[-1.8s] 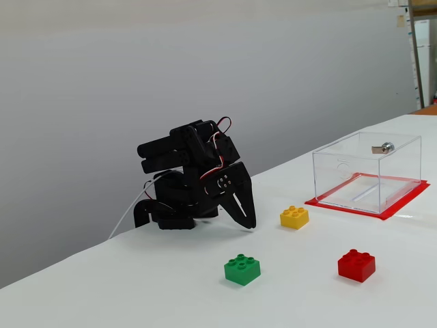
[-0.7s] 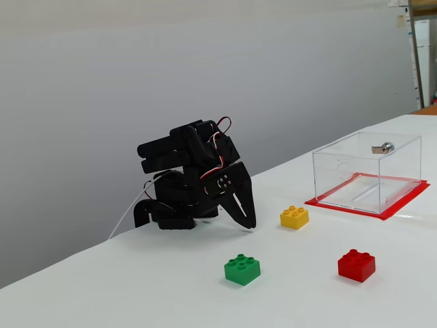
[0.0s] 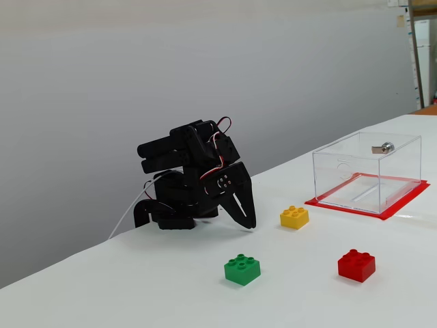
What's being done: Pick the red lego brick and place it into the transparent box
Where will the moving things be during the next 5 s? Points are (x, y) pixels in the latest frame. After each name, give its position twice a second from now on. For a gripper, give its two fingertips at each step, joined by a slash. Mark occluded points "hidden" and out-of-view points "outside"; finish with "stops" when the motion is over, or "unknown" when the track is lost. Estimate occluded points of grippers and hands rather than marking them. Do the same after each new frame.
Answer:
gripper: (252, 226)/(252, 226) (254, 225)/(254, 225) (269, 209)/(269, 209) (285, 188)/(285, 188) (306, 194)/(306, 194) (331, 215)/(331, 215) (345, 218)/(327, 232) (354, 225)/(331, 246) (362, 247)/(340, 269) (365, 257)/(341, 280) (364, 264)/(340, 286)

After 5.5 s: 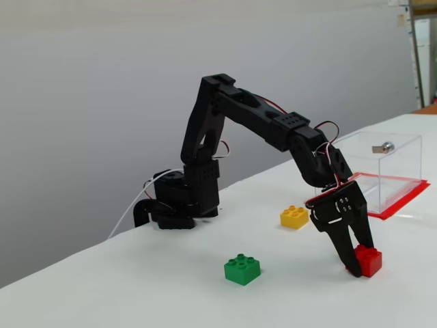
red lego brick: (364, 261) (358, 213) (345, 165) (354, 130) (363, 107) (365, 99) (369, 109) (372, 115) (373, 132) (380, 180) (386, 182)
gripper: (364, 266)/(353, 276) (364, 230)/(353, 239) (347, 183)/(336, 190) (360, 146)/(354, 152) (369, 115)/(371, 119) (350, 104)/(357, 106) (348, 122)/(356, 124) (361, 124)/(369, 126) (355, 132)/(364, 134) (351, 137)/(368, 143) (352, 138)/(362, 141)

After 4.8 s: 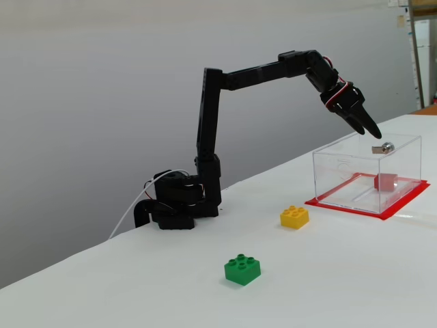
gripper: (351, 137)/(368, 143) (356, 127)/(357, 127) (364, 88)/(364, 88) (343, 66)/(343, 66) (299, 104)/(299, 104) (281, 149)/(281, 149) (281, 177)/(281, 177) (284, 209)/(284, 209) (265, 225)/(265, 226) (251, 226)/(250, 226) (251, 226)/(251, 226)

